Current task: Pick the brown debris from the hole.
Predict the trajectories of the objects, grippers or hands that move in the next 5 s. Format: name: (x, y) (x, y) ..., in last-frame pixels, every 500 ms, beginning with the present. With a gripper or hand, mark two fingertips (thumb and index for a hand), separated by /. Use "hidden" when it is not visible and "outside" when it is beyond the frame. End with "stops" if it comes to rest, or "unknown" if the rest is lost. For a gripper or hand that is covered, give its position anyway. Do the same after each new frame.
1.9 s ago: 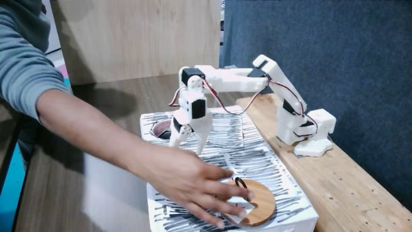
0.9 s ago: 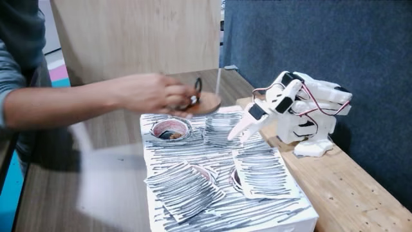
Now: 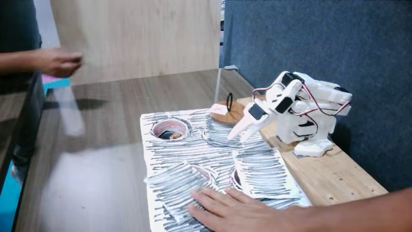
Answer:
scribbled paper sheet: (183, 190) (192, 184) stops
scribbled paper sheet: (265, 173) (265, 173) (256, 179) stops
hand on the left: (82, 56)/(81, 63) (28, 32)/(23, 37) outside outside outside outside outside outside outside outside outside
hand on the right: (216, 231)/(187, 208) (225, 213)/(241, 171) (250, 218)/(245, 178) outside outside outside outside outside outside outside outside
gripper: (238, 142)/(230, 141) (238, 142)/(230, 141) (238, 142)/(230, 141) (238, 142)/(230, 141) (238, 142)/(231, 142) (238, 143)/(230, 142) (221, 113)/(217, 105) (172, 65)/(162, 50) (201, 59)/(197, 55) (215, 69)/(212, 68) (229, 88)/(220, 86)

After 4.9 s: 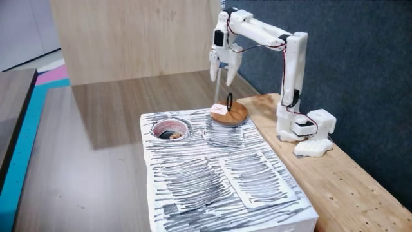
gripper: (226, 87)/(217, 85) (235, 89)/(226, 87) (234, 97)/(225, 96) (235, 102)/(226, 101) (222, 110)/(211, 111) (205, 93)/(193, 91) (192, 100)/(180, 99) (189, 103)/(176, 102) (177, 100)/(164, 97) (179, 103)/(167, 100) (184, 119)/(172, 118)

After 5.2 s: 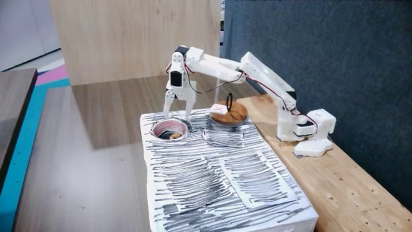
brown crumpled debris: (175, 137) (175, 137) (175, 137) (175, 137) (175, 137) (175, 137) (175, 137) (176, 137) (176, 137) (161, 108) (172, 131)
hand on the left: outside outside outside outside outside outside (36, 25)/(44, 43) (66, 68)/(65, 74) outside outside outside
gripper: (184, 120)/(172, 120) (182, 129)/(170, 129) (177, 126)/(165, 125) (178, 123)/(167, 122) (181, 128)/(164, 127) (183, 135)/(167, 135) (185, 139)/(169, 139) (185, 138)/(184, 138) (184, 137)/(184, 137) (165, 105)/(165, 105) (181, 141)/(181, 142)

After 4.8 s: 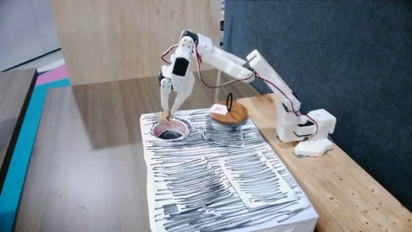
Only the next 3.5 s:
brown crumpled debris: (164, 118) (182, 147) (192, 162) stops
gripper: (169, 116)/(168, 116) (193, 153)/(193, 153) (193, 155)/(186, 158) (186, 136)/(176, 137) (182, 82)/(173, 79) (225, 26)/(220, 16) (223, 42)/(219, 33) (223, 42)/(219, 33)

